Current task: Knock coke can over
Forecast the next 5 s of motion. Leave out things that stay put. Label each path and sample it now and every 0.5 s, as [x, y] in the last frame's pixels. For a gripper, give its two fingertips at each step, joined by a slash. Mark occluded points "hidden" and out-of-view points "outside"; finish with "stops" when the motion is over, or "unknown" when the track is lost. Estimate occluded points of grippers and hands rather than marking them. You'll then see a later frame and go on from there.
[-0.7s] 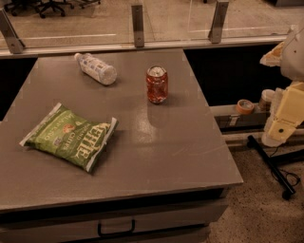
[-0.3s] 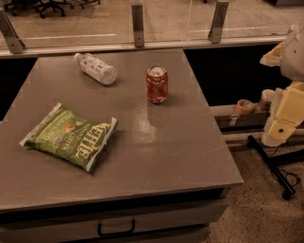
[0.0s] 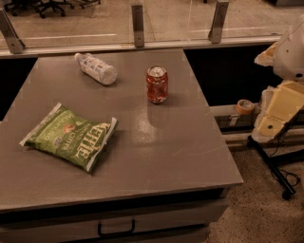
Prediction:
robot gripper: [258, 138]/[256, 61] [232, 128]/[237, 62] [214, 118]/[224, 61] [200, 110]/[213, 59] [186, 101]/[201, 57] [169, 101]/[183, 59] [156, 97]/[166, 62] [147, 92]/[156, 67] [147, 91]/[157, 69] [148, 90]/[157, 70] [149, 94]/[155, 70]

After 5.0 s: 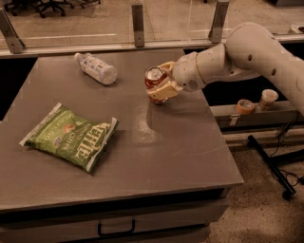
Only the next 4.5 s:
red coke can: [156, 86] [147, 84] [141, 76] [139, 68] [137, 78] [133, 91] [129, 98] [127, 102] [122, 98] [118, 95]
robot gripper: [149, 94]/[155, 70] [139, 96]/[141, 70] [136, 92]/[137, 65] [138, 86]/[139, 61] [139, 91]/[136, 68] [139, 101]/[130, 76] [141, 113]/[124, 78] [143, 120]/[121, 77] [153, 114]/[132, 67] [161, 110]/[142, 60]

